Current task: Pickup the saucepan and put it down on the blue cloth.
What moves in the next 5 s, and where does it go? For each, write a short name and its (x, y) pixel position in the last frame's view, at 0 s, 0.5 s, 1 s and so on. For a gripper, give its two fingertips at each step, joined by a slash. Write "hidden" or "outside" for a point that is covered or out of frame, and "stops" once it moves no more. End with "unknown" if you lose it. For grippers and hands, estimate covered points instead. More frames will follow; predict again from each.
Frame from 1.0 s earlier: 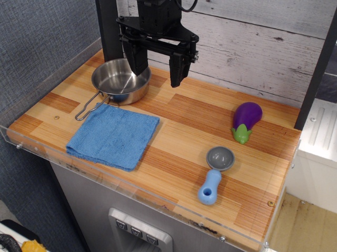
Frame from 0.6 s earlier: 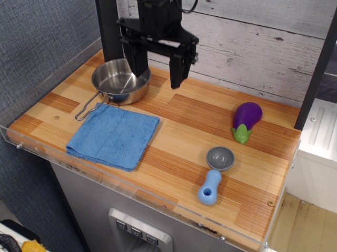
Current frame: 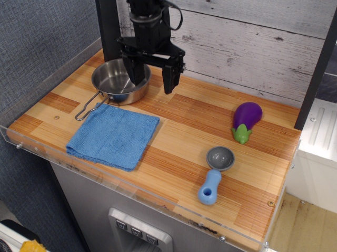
steel saucepan: (120, 83) (120, 83) (125, 82) (127, 80) (115, 70) (116, 72) (110, 110) (98, 126) (106, 128) stops
black robot gripper: (137, 85)/(168, 94) (136, 89)/(167, 102) (144, 90)/(166, 102) (150, 93)/(157, 96) (141, 78)/(147, 80) (147, 82)/(154, 85) (140, 122)/(146, 125) (125, 137)/(133, 140) (129, 129)/(145, 135) (117, 106)/(147, 116) (110, 92)/(148, 104)

